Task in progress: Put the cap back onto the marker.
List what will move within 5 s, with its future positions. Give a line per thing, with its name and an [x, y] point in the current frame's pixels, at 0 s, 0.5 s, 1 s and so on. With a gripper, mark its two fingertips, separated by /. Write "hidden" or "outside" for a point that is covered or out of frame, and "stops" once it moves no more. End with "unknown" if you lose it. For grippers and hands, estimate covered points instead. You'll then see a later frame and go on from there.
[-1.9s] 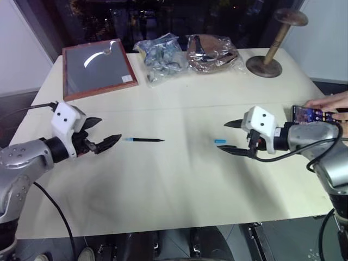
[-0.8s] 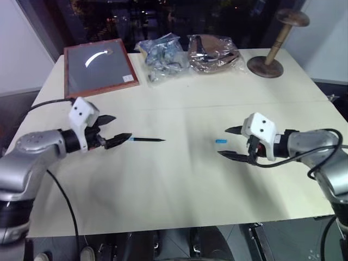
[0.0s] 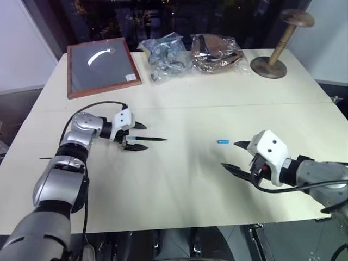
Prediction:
black marker: [145, 139] [145, 139] [146, 140] [145, 134] [138, 137] [135, 137] [137, 136] [148, 136] [159, 136] [162, 137] [163, 138]
blue marker cap: [221, 141] [221, 141] [221, 141] [221, 141] [221, 141] [221, 140] [218, 139] [209, 138] [200, 138] [194, 137] [193, 137]
left gripper: [147, 128]/[148, 147] [147, 133]/[148, 148] [145, 139]/[146, 142] [144, 132]/[145, 136] [137, 135]/[139, 139] [134, 136]/[136, 140] [135, 135]/[137, 139] [147, 135]/[148, 139] [158, 135]/[159, 138] [161, 135]/[162, 139] [162, 136]/[163, 140]
right gripper: [234, 144]/[221, 163] [235, 141]/[222, 161] [237, 140]/[223, 160] [233, 132]/[223, 151] [226, 133]/[220, 149] [222, 132]/[217, 146] [218, 137]/[216, 141] [208, 136]/[207, 140] [198, 136]/[197, 140] [192, 135]/[191, 140] [192, 134]/[191, 139]

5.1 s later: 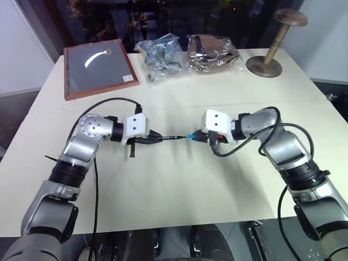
black marker: [164, 138] [164, 138] [164, 138] [164, 139] [162, 138] [161, 138] [159, 136] [158, 136] [157, 136] [153, 138] [144, 141]
blue marker cap: [194, 136] [194, 138] [191, 138] [188, 138] [184, 138] [183, 139] [181, 137] [180, 135] [180, 135] [175, 135] [164, 134]
left gripper: [162, 136]/[163, 140] [163, 136]/[163, 140] [163, 136]/[163, 140] [163, 137]/[163, 141] [161, 137]/[161, 140] [160, 137]/[161, 140] [159, 135]/[159, 139] [158, 134]/[159, 138] [157, 134]/[158, 137] [152, 136]/[154, 140] [141, 140]/[144, 144]
right gripper: [192, 134]/[191, 139] [192, 135]/[191, 140] [190, 136]/[189, 141] [186, 136]/[185, 141] [182, 136]/[182, 141] [181, 136]/[181, 141] [180, 134]/[179, 139] [179, 133]/[178, 138] [178, 132]/[177, 137] [180, 129]/[179, 140] [185, 119]/[185, 144]

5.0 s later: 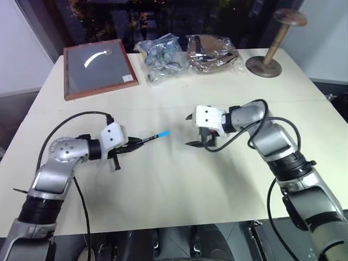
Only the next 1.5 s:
black marker: [144, 141] [132, 144] [122, 157] [121, 159]
blue marker cap: [164, 134] [144, 128] [132, 142] [131, 144]
left gripper: [141, 140]/[144, 144] [129, 145]/[133, 147] [120, 159]/[124, 161] [110, 153]/[133, 158]
right gripper: [185, 119]/[185, 144] [191, 128]/[187, 153] [192, 134]/[187, 158] [196, 135]/[191, 160]

